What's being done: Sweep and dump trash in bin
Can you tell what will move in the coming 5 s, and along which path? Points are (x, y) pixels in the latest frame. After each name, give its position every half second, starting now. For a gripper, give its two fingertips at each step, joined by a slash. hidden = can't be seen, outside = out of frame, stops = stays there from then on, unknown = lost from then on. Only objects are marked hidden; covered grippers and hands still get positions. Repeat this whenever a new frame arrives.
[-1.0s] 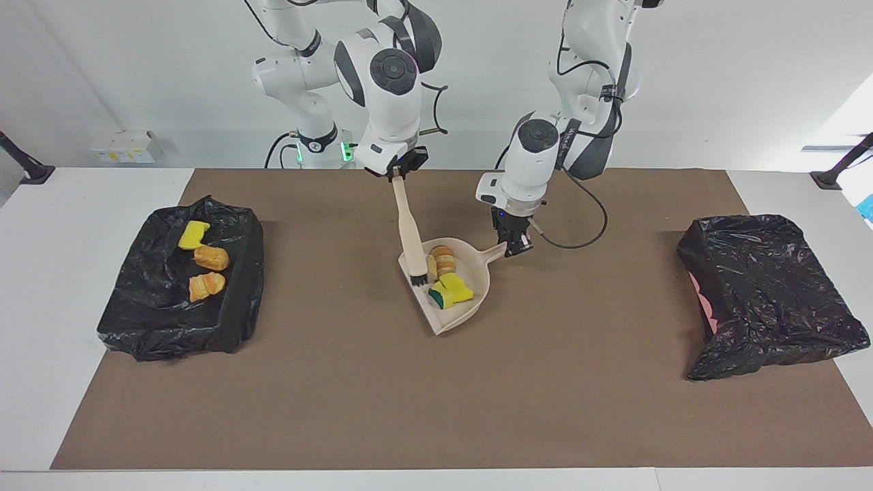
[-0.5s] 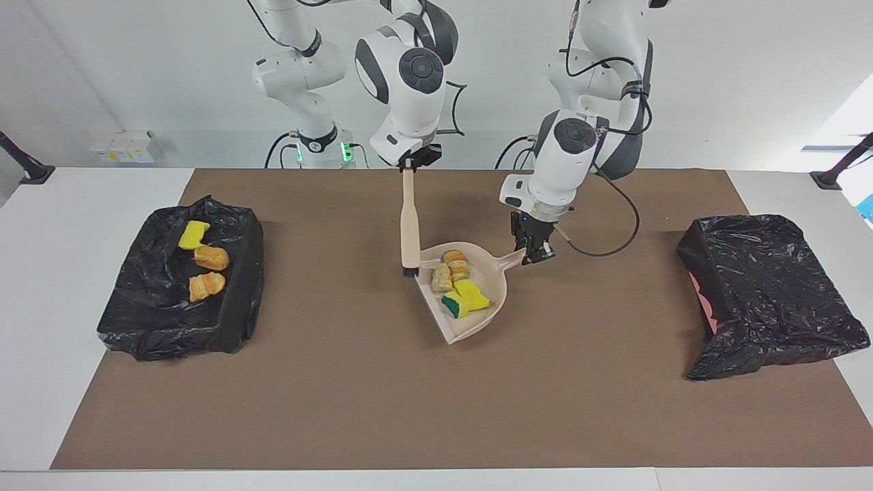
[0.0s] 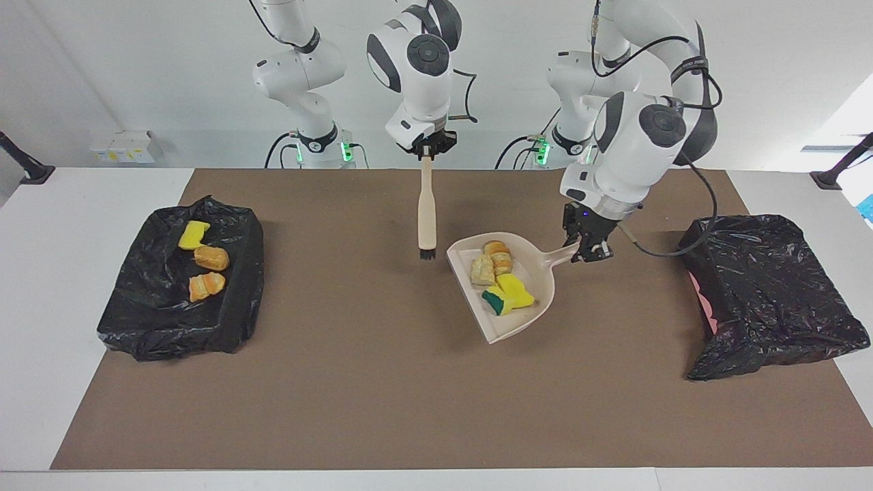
beige dustpan: (506, 284) (559, 268) (623, 254) (663, 242) (740, 246) (795, 253) (823, 263) (815, 252) (740, 264) (683, 276) (646, 283)
beige hand brush with black bristles: (427, 207) (450, 194) (451, 193) (451, 193) (451, 192) (449, 191) stops
yellow and green sponge piece: (498, 300) (549, 283) (613, 269) (652, 257) (725, 259) (767, 270) (754, 297) (752, 307) stops
yellow sponge piece: (516, 289) (569, 276) (633, 264) (673, 252) (750, 253) (798, 259) (798, 276) (781, 291) stops
long striped bread piece: (499, 256) (551, 240) (612, 228) (651, 218) (726, 223) (772, 230) (772, 244) (738, 249) stops
short bread chunk: (483, 270) (534, 252) (599, 238) (638, 228) (708, 232) (747, 243) (731, 267) stops
robot's left gripper: (573, 249)/(580, 260) (634, 234)/(642, 246) (705, 229)/(713, 241) (771, 214)/(779, 226) (856, 207)/(868, 217) outside outside outside (815, 198)/(828, 209) (718, 214)/(732, 221) (640, 218)/(655, 223)
robot's right gripper: (421, 158)/(432, 158) (445, 150)/(455, 150) (443, 153)/(453, 153) (444, 152)/(453, 152) (443, 151)/(452, 151) (439, 151)/(458, 152) (435, 158)/(465, 159) (380, 199)/(415, 204) (303, 232)/(341, 240) (241, 201)/(289, 208) (225, 170)/(272, 180)

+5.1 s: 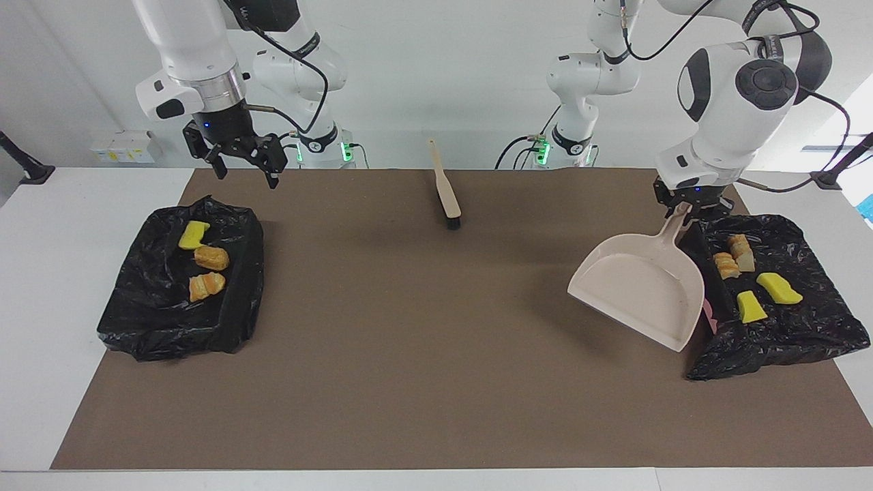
beige dustpan: (641, 284) (567, 284) (479, 306) (481, 319) stops
robot's left gripper: (628, 217)/(642, 222) (543, 217)/(557, 220) (481, 242)/(494, 244) (476, 262)/(488, 263) (479, 264)/(508, 266) (514, 259)/(553, 257) (584, 240)/(625, 242) (636, 222)/(680, 225) (676, 214)/(720, 216) (667, 194)/(712, 198) (673, 188)/(719, 191)
robot's right gripper: (224, 169)/(272, 178) (220, 154)/(268, 164) (220, 154)/(268, 164) (223, 152)/(271, 162) (211, 144)/(258, 155) stops

